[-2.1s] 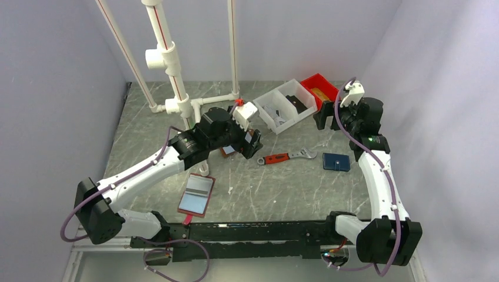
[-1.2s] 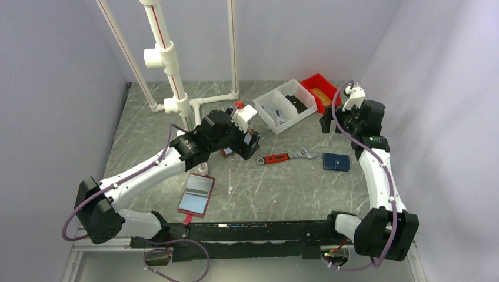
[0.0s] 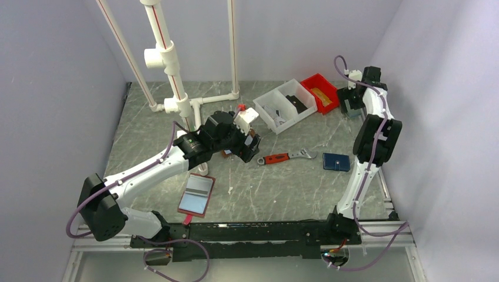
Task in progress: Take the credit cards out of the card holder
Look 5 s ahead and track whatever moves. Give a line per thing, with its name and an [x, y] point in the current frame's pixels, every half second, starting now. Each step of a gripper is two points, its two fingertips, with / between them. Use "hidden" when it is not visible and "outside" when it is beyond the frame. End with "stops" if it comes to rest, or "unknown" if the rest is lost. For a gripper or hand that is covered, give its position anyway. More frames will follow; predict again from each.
green card holder: [354, 111] [349, 111] [349, 111] hidden hidden hidden [279, 164] [278, 172] [282, 172] stops
robot's left gripper: [242, 135]/[258, 150] [241, 134]/[258, 150] [241, 134]/[258, 150] [241, 134]/[258, 150] [247, 138]/[261, 154] [256, 145]/[266, 164] [257, 146]/[265, 166] [257, 146]/[265, 166] [258, 151]/[265, 170] [257, 155]/[268, 168] [258, 179]/[273, 185]
robot's right gripper: [342, 112]/[361, 107] [337, 116]/[353, 108] [345, 115]/[355, 110] [353, 121]/[358, 119] [344, 134]/[349, 132] [310, 138]/[314, 136] [284, 162]/[285, 160] [282, 168]/[284, 166] [283, 167]/[290, 161] [289, 162]/[296, 150] [287, 166]/[293, 157]

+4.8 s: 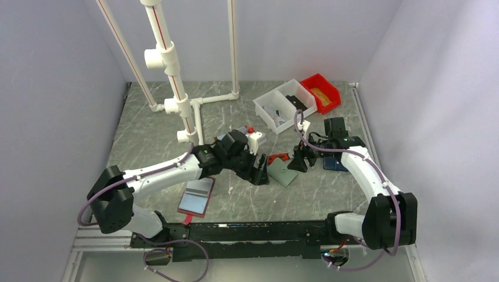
robot's left gripper: [255, 174]/[269, 182] [261, 183]/[274, 183] [261, 185]/[273, 183] [261, 182]/[273, 179] [256, 180]/[268, 181] [251, 180]/[267, 179] [253, 180]/[267, 176] [252, 182]/[266, 177] [255, 180]/[268, 175] [257, 178]/[270, 172] [259, 177]/[270, 172]
robot's right gripper: [288, 167]/[293, 156] [288, 168]/[291, 164] [293, 168]/[294, 168] [285, 173]/[285, 173] [283, 170]/[284, 169] [278, 168]/[278, 164] [277, 175]/[277, 170] [276, 175]/[277, 168] [276, 177]/[277, 168] [276, 174]/[277, 171] [277, 173]/[277, 172]

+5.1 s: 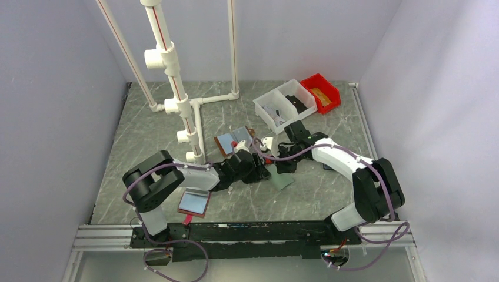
robot's left gripper: [260, 177]/[270, 174] [263, 178]/[272, 176] [269, 176]/[274, 175] [269, 176]/[274, 175] [269, 177]/[274, 175] [272, 176]/[272, 176] [271, 176]/[271, 176] [265, 180]/[270, 179] [262, 183]/[275, 181] [263, 183]/[277, 182] [263, 188]/[265, 188]
robot's right gripper: [278, 172]/[278, 172] [276, 174]/[276, 174] [278, 170]/[279, 169] [280, 174]/[282, 166] [283, 174]/[284, 170] [286, 168]/[286, 168] [293, 169]/[296, 165] [287, 172]/[289, 167] [280, 177]/[281, 172] [272, 184]/[272, 180] [273, 178]/[275, 175]

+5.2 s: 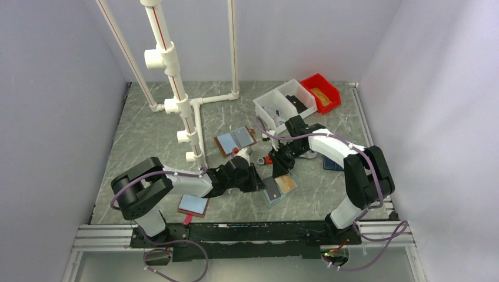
robot's left gripper: [263, 187]/[265, 187] [249, 187]/[261, 187] [255, 192]/[265, 191] [259, 191]/[266, 189] [259, 194]/[267, 190] [260, 188]/[268, 184] [275, 173]/[282, 169] [287, 178]/[293, 176] [279, 171]/[287, 171] [274, 176]/[282, 178] [286, 182]/[291, 183]
robot's right gripper: [273, 176]/[275, 173] [273, 176]/[275, 172] [275, 176]/[276, 171] [276, 178]/[277, 174] [276, 178]/[278, 175] [276, 179]/[278, 175] [285, 161]/[288, 158] [289, 158]/[292, 155] [291, 163]/[292, 161] [275, 177]/[275, 177] [276, 173]/[276, 172]

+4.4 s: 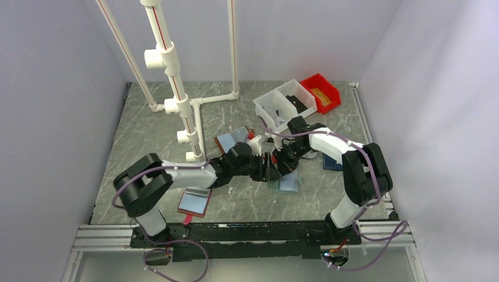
robot's left gripper: [274, 177]/[282, 178] [286, 180]/[291, 182] [273, 183]/[281, 185] [274, 183]/[286, 186] [274, 182]/[277, 182] [273, 182]/[275, 182] [270, 183]/[277, 182] [264, 179]/[274, 179] [273, 181]/[281, 181] [275, 179]/[283, 179] [278, 179]/[285, 178]
robot's right gripper: [279, 176]/[279, 176] [274, 174]/[275, 173] [288, 170]/[288, 170] [285, 174]/[285, 174] [279, 175]/[279, 175] [288, 170]/[288, 170] [285, 177]/[285, 176] [275, 176]/[275, 176] [277, 173]/[277, 173] [290, 171]/[290, 170] [292, 175]/[292, 174]

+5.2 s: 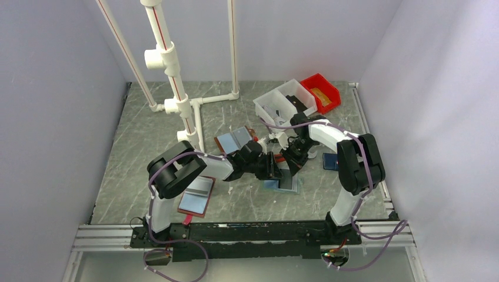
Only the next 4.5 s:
black credit card: [285, 179] [285, 179] [285, 179] [284, 180] [284, 181] [281, 182] [280, 182] [280, 182] [276, 181] [270, 181]
robot's left gripper: [278, 179]/[283, 178] [281, 178]/[281, 178] [277, 179]/[281, 179] [280, 179]/[280, 179] [279, 180]/[279, 180] [274, 182]/[274, 182] [272, 182]/[275, 182] [275, 183]/[276, 182] [271, 181]/[271, 181] [267, 180]/[267, 180]

